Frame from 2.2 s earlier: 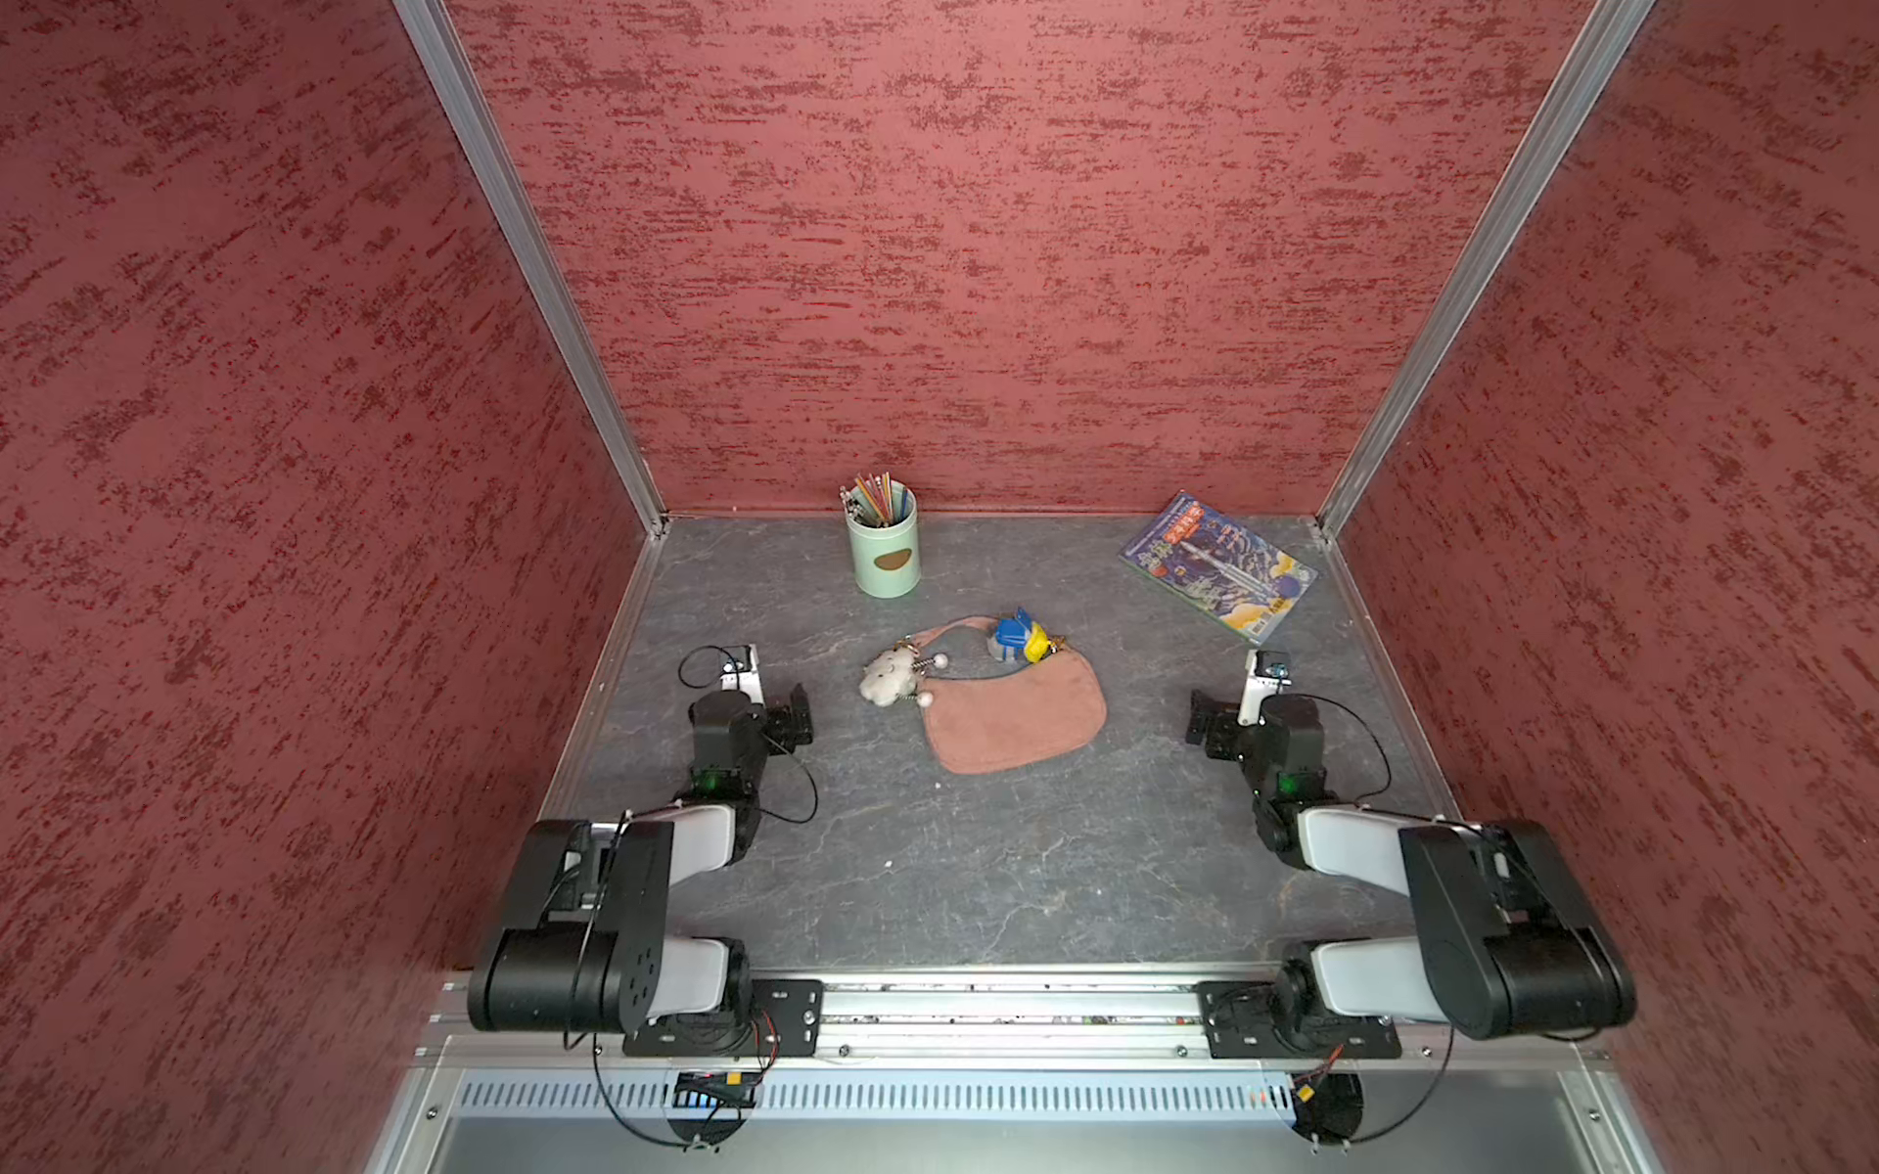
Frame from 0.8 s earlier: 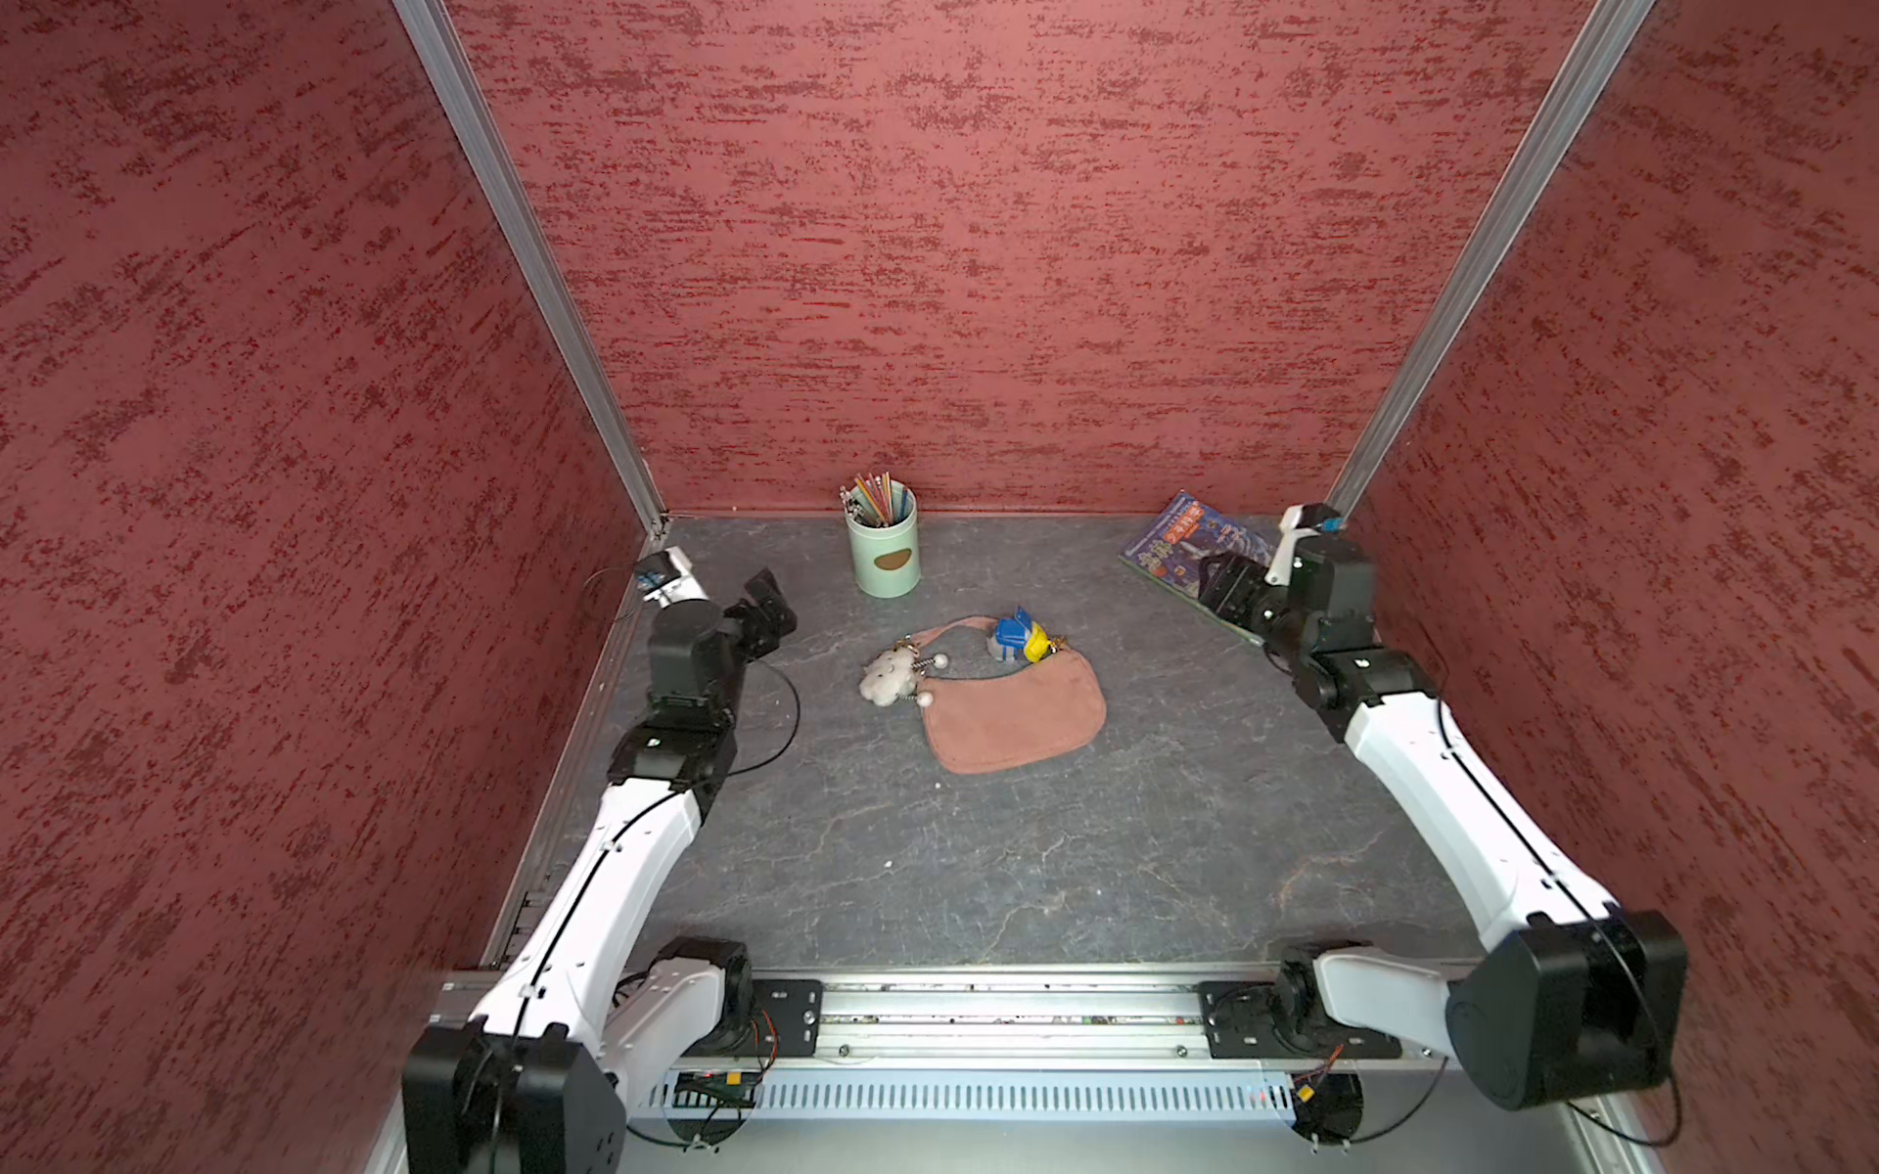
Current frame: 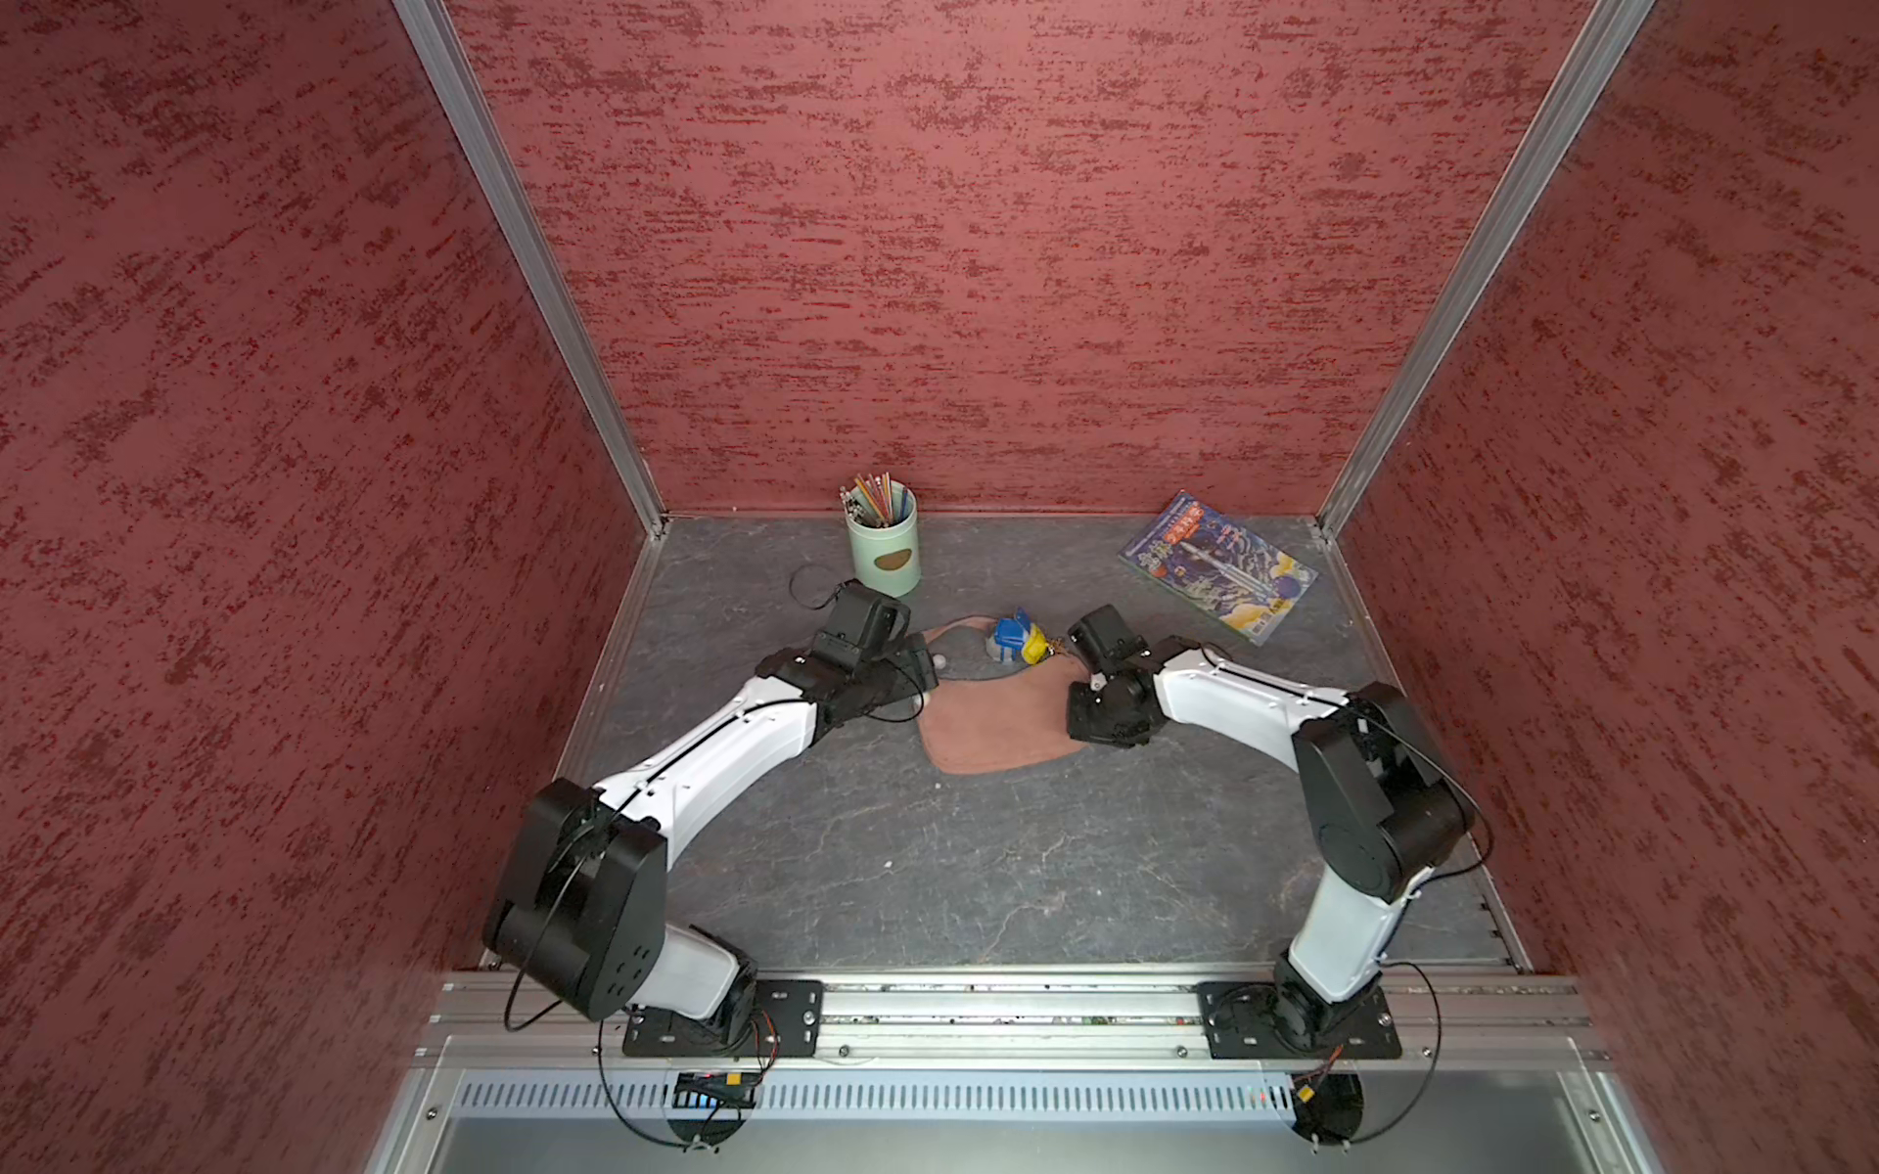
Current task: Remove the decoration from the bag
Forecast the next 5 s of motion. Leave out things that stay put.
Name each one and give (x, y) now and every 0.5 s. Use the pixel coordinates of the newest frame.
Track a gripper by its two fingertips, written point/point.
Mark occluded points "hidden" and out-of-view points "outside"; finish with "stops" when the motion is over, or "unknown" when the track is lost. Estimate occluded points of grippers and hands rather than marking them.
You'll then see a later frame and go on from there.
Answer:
pink handbag: (1013, 710) (1007, 778) (1007, 778) (1007, 778) (1004, 768) (999, 753) (993, 737) (990, 736) (964, 734) (944, 736) (928, 740)
blue and yellow plush charm: (1019, 637) (1019, 690) (1019, 692) (1020, 689) hidden hidden hidden hidden hidden hidden (954, 672)
robot's left gripper: (875, 681)/(929, 662) (908, 668)/(956, 651) (908, 676)/(950, 660) (912, 682)/(952, 665) (916, 682)/(955, 666) (933, 674)/(971, 666) (992, 669)/(1030, 674) (1007, 641)/(1041, 646) (1022, 634)/(1040, 637) (1000, 646)/(1001, 645) (992, 632)/(994, 632)
robot's right gripper: (1074, 730)/(1097, 734) (1076, 709)/(1121, 714) (989, 642)/(1024, 638) (990, 657)/(1015, 653) (990, 659)/(1006, 654) (1001, 612)/(1006, 612) (999, 594)/(1003, 594) (989, 601)/(991, 601) (985, 598)/(988, 599) (1005, 612)/(1033, 617) (973, 700)/(1003, 685)

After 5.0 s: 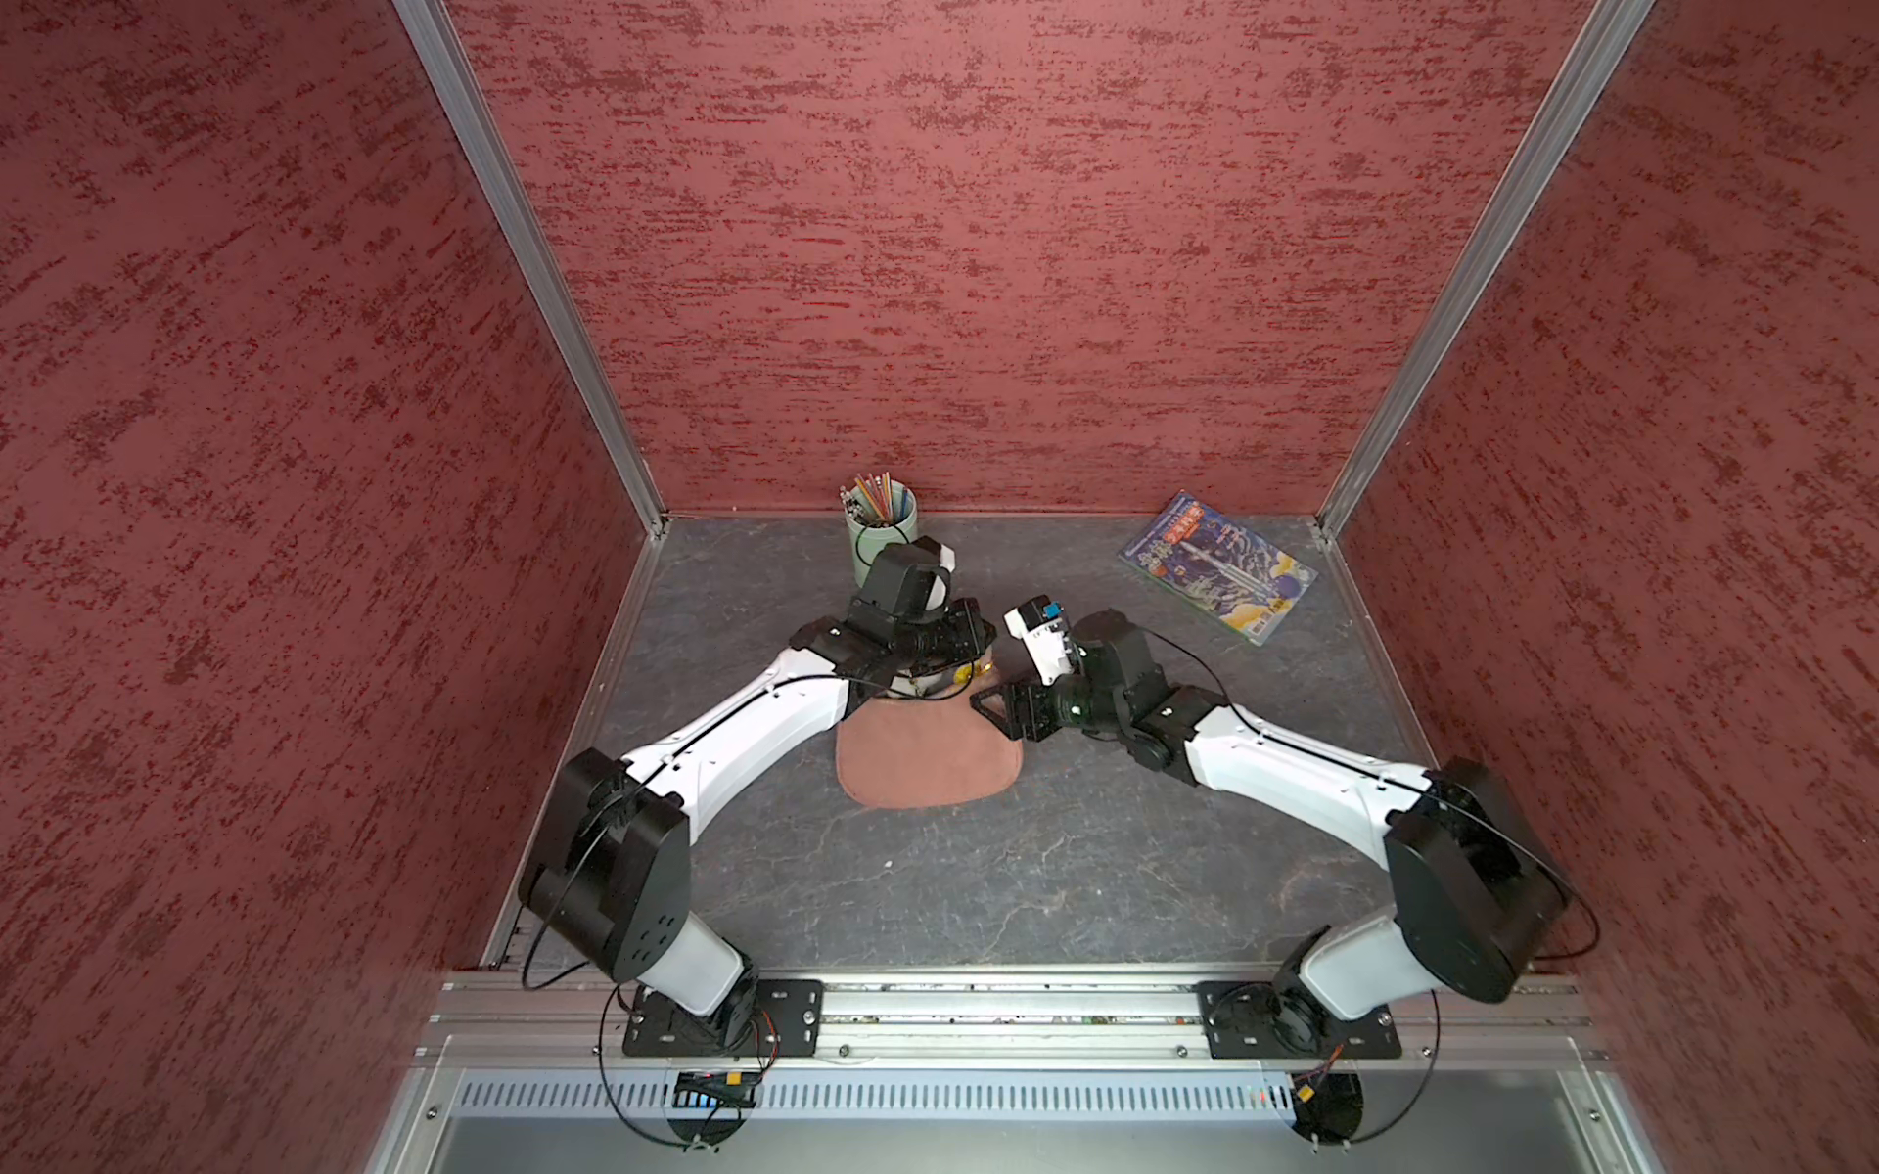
pink handbag: (928, 740) (912, 735) (923, 744) (953, 766) (969, 787) (969, 792) (971, 792) (983, 788) (998, 780) stops
blue and yellow plush charm: (954, 672) hidden (932, 677) (943, 700) (957, 716) hidden hidden (963, 738) stops
robot's left gripper: (992, 632)/(994, 632) (972, 631)/(975, 630) (925, 633)/(953, 625) (907, 664)/(945, 675) (944, 689)/(973, 732) (968, 696)/(981, 728) (973, 706)/(983, 731) (976, 702)/(978, 706) (975, 689)/(976, 690) stops
robot's right gripper: (973, 700)/(1003, 685) (975, 676)/(980, 672) (972, 678)/(974, 675) (993, 694)/(995, 691) (999, 709)/(1001, 706) (999, 716)/(1000, 713) (1001, 713)/(1002, 711) (1005, 701)/(1006, 698) (1002, 675)/(1012, 663) (988, 675)/(999, 672) (965, 699)/(975, 702)

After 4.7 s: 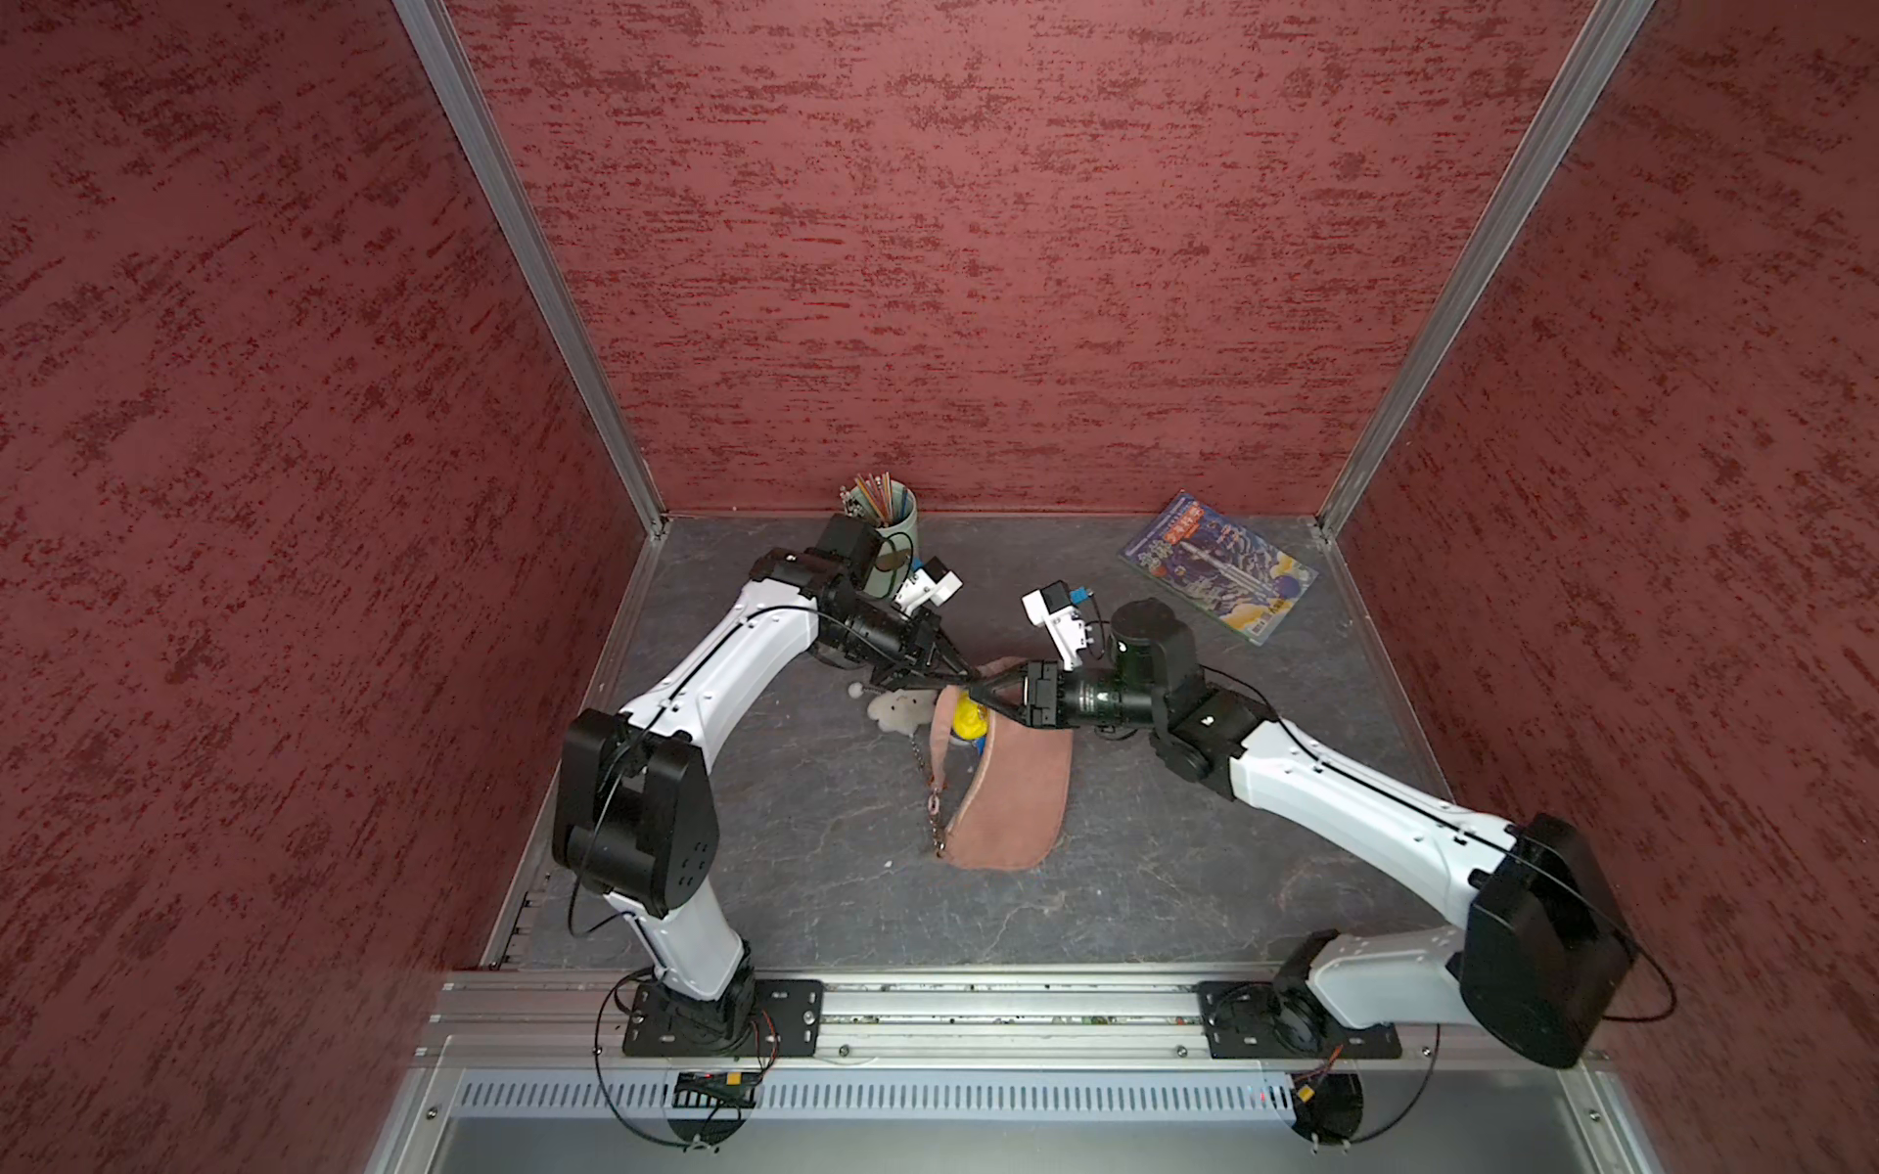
pink handbag: (1004, 772) (1010, 778) (1013, 787) (1013, 787) (1016, 795) (1019, 787) (1022, 784) (1032, 786) (1043, 793) (1055, 805) (1055, 815)
white cloud plush charm: (898, 707) (898, 709) (905, 719) (906, 721) (907, 722) (907, 722) (907, 722) (909, 724) (914, 734) (921, 748) (924, 753)
blue and yellow plush charm: (969, 725) (971, 731) (971, 736) (968, 735) (969, 745) (975, 737) (978, 734) (994, 732) (1002, 735) (1004, 741) (1006, 754)
robot's left gripper: (974, 681)/(976, 680) (974, 689)/(976, 688) (980, 696)/(982, 696) (974, 693)/(976, 692) (981, 687)/(984, 686) (983, 686)/(985, 684) (985, 685)/(987, 684) (978, 685)/(987, 681) (982, 712)/(1003, 709) stops
robot's right gripper: (972, 690)/(981, 691) (975, 695)/(986, 698) (983, 697)/(992, 701) (975, 694)/(981, 701) (974, 717)/(989, 715) (982, 718)/(989, 716) (983, 712)/(990, 709) (996, 710)/(998, 709) (1022, 717)/(1023, 718) (1034, 735)/(1035, 735) (1033, 735)/(1033, 736)

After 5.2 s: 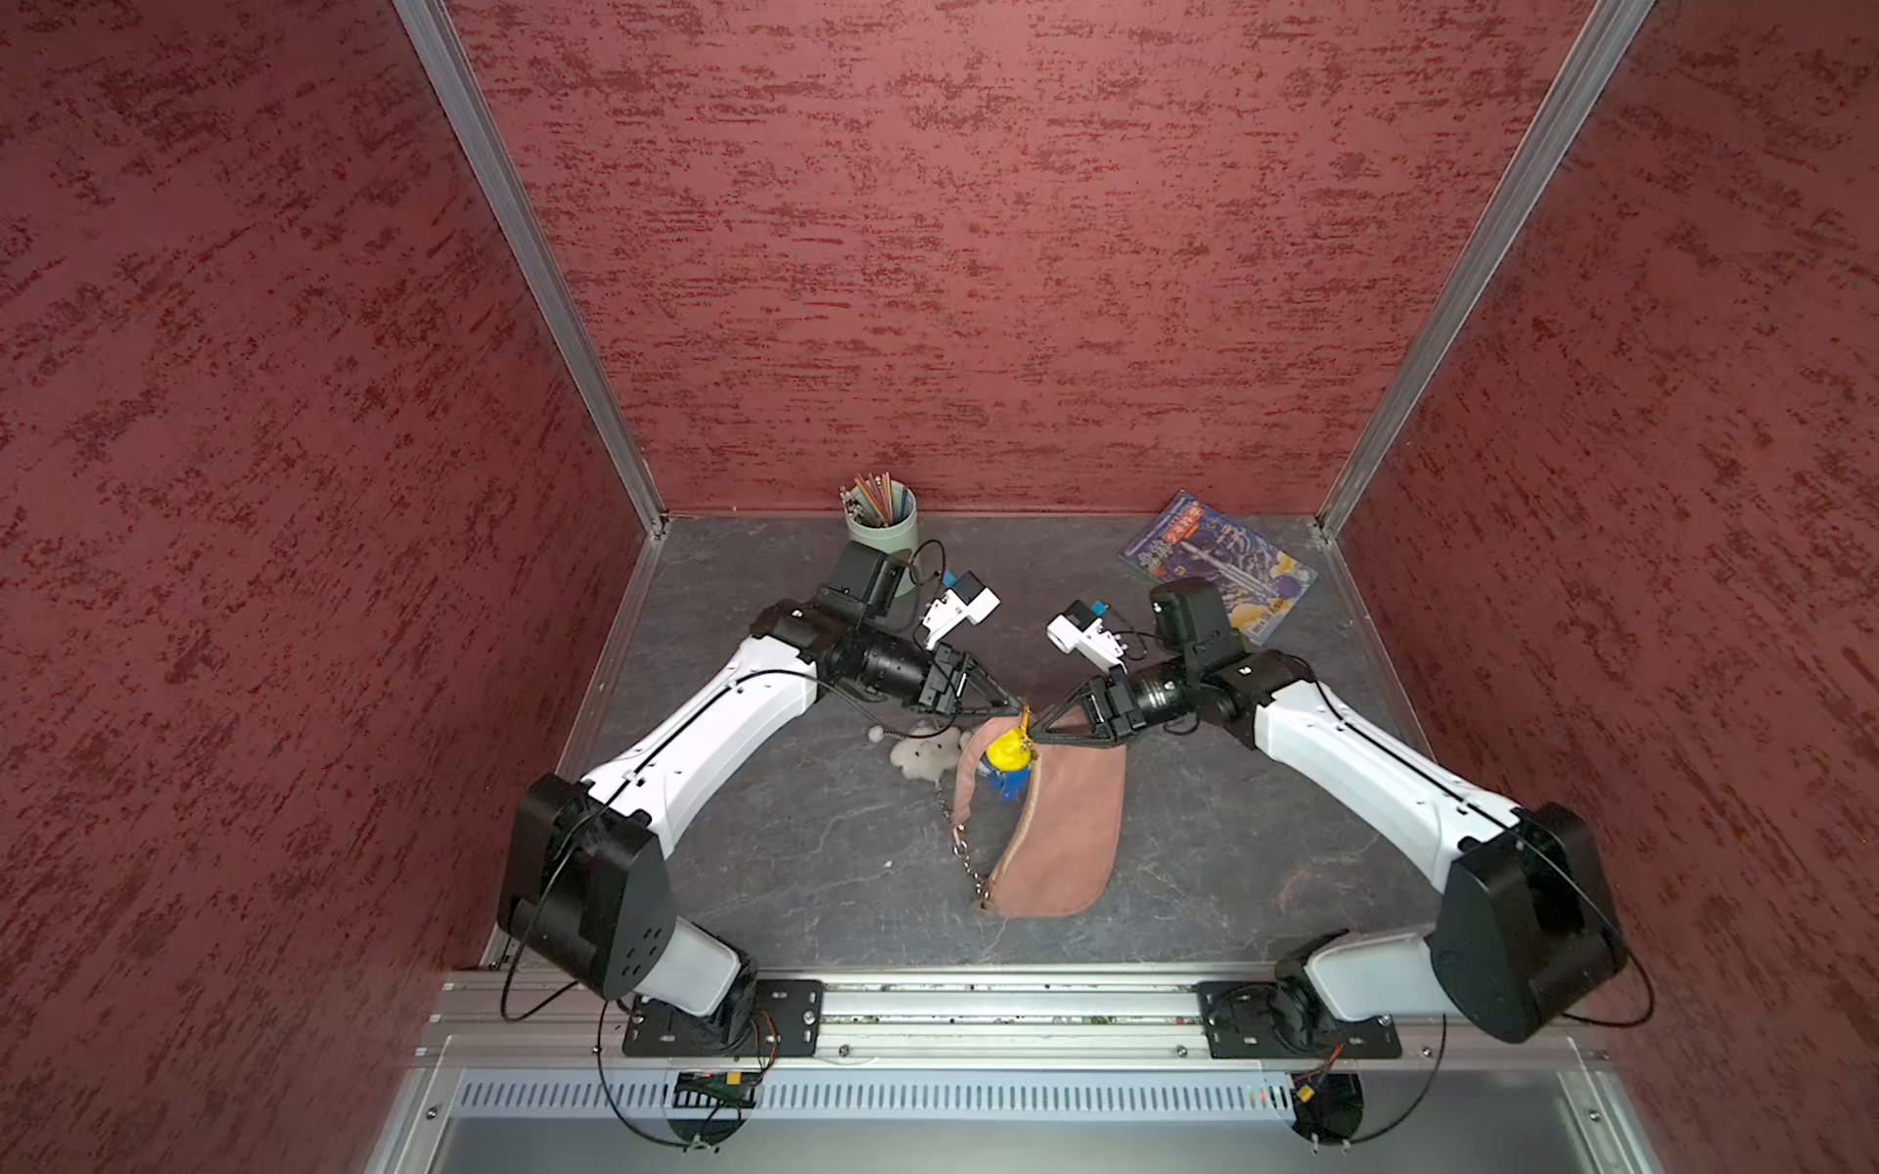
pink handbag: (1054, 819) (1057, 819) (1050, 804) (1048, 802) (1048, 803) (1048, 804) (1048, 804) (1051, 807) (1045, 804) (1051, 804) (1033, 756)
blue and yellow plush charm: (1007, 760) (1010, 757) (1003, 738) (1000, 735) (999, 736) (998, 737) (998, 737) (998, 745) (992, 740) (998, 737) (1005, 714)
robot's right gripper: (1033, 735)/(1033, 736) (1031, 736)/(1031, 737) (1040, 707)/(1057, 697) (1012, 717)/(1038, 694) (1006, 707)/(1023, 690) (1007, 703)/(1018, 692) (1008, 702)/(1020, 692) (1005, 711)/(1016, 699) (1009, 712)/(1019, 699) (1010, 715)/(1020, 702) (1010, 736)/(1017, 720)

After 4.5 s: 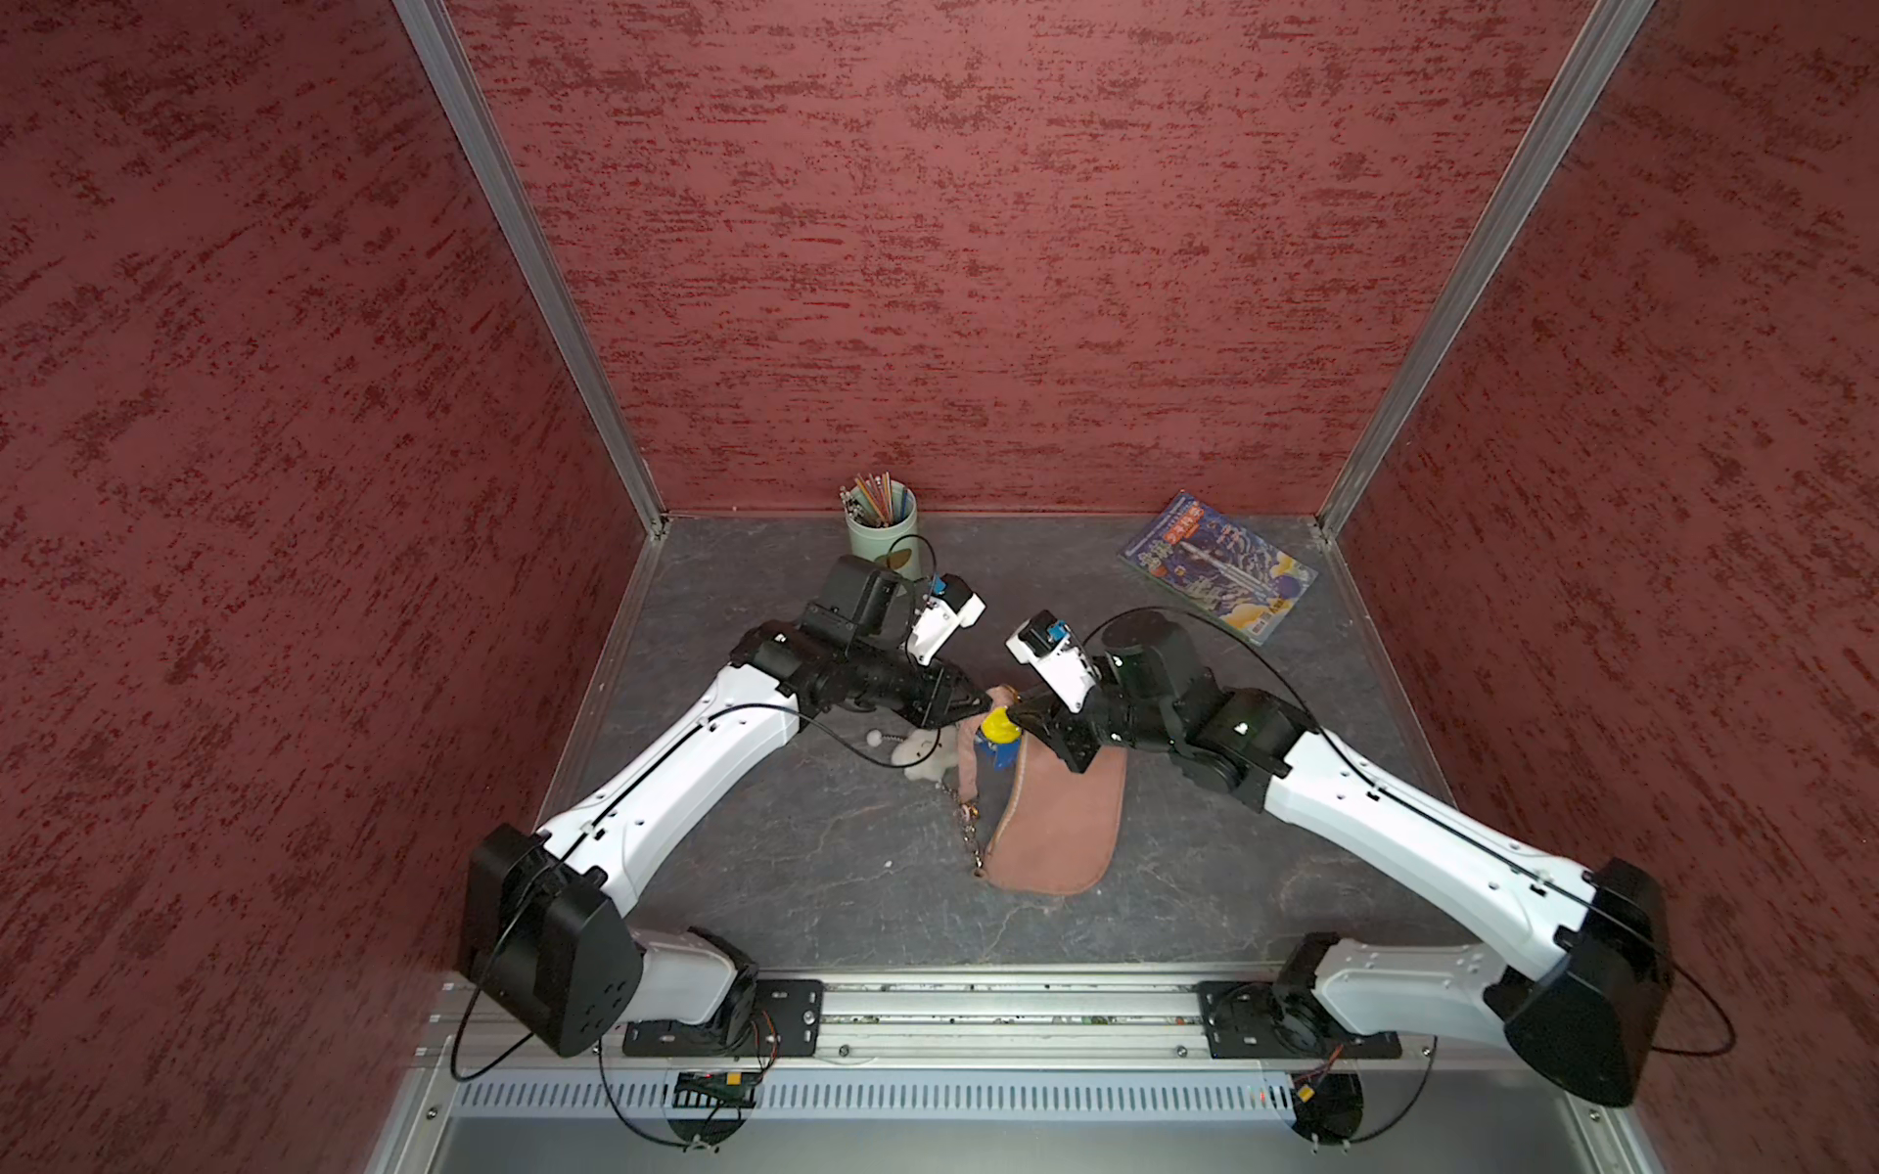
pink handbag: (1051, 804) (1033, 756) (1015, 707) (1006, 680) (1010, 684) (1016, 693) (1022, 699) (1029, 706) (1072, 710) stops
white cloud plush charm: (925, 754) (924, 749) (923, 743) (942, 758) (992, 804) (992, 804) (990, 806) (987, 807) stops
blue and yellow plush charm: (998, 737) (1005, 714) (1012, 692) (1013, 674) (1007, 663) (1048, 690) (1063, 716) (1077, 743) (1098, 751) stops
robot's left gripper: (979, 699)/(987, 704) (982, 705)/(991, 706) (955, 684)/(984, 684) (995, 689)/(1017, 690) (1002, 688)/(1038, 701) (1016, 663)/(1045, 673) (979, 644)/(996, 647) (992, 694)/(1027, 701) (978, 717)/(1029, 729) (1044, 750)/(1084, 791) (1060, 791)/(1060, 791)
robot's right gripper: (1010, 715)/(1020, 702) (1010, 736)/(1017, 720) (1006, 677)/(1009, 669) (1004, 624)/(1007, 618) (1011, 629)/(1018, 623) (1012, 629)/(1022, 625) (1036, 669)/(1043, 663) (1020, 687)/(1038, 679) (1103, 683)/(1138, 689) (1150, 759)/(1184, 774) (1126, 748)/(1147, 762)

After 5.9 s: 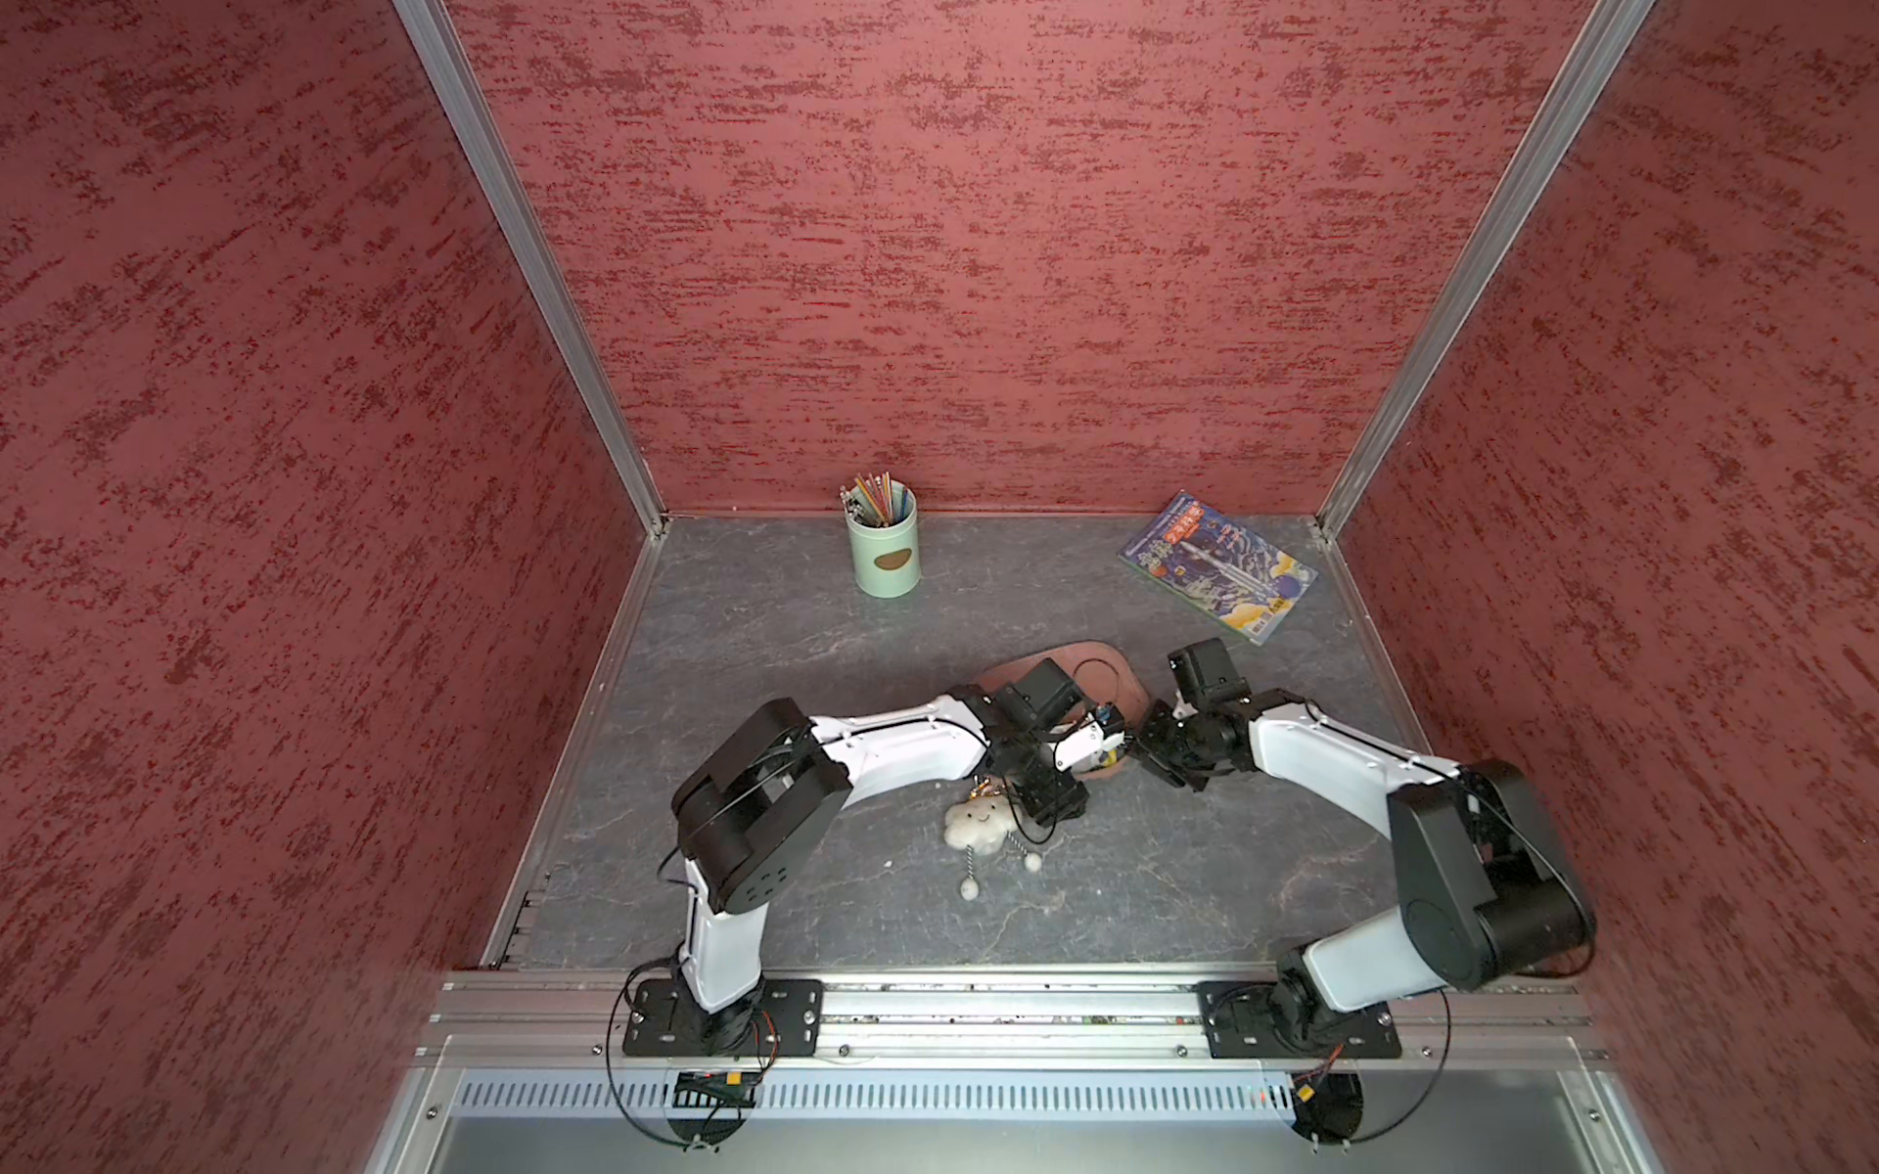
pink handbag: (1063, 701) (1057, 696) (1042, 699) (1028, 722) (963, 798) (960, 807) (958, 807) (967, 813) stops
white cloud plush charm: (981, 822) (981, 822) (983, 822) (978, 828) (931, 936) (931, 936) (936, 944) (958, 957) (998, 951) (1048, 931) (1097, 911)
blue and yellow plush charm: (1089, 751) (1089, 748) (1077, 751) (1098, 754) (1060, 801) (1060, 807) (1065, 790) (1066, 781) (1059, 778) (1049, 778) (1039, 778)
robot's left gripper: (1057, 772)/(1079, 811) (1067, 794)/(1091, 829) (974, 669)/(1017, 679) (959, 726)/(959, 726) (863, 819)/(889, 815) (962, 704)/(1004, 716) (1020, 718)/(1046, 743) (992, 703)/(992, 703) (976, 697)/(1012, 717) (991, 727)/(1005, 739) (907, 723)/(909, 723)
robot's right gripper: (1127, 750)/(1143, 763) (1128, 728)/(1136, 731) (1072, 765)/(1112, 774) (1109, 793)/(1118, 794) (1123, 746)/(1158, 748) (1068, 792)/(1094, 794) (1079, 775)/(1087, 775) (1083, 759)/(1089, 759) (1073, 801)/(1080, 801) (1066, 790)/(1073, 790) (1049, 759)/(1055, 759)

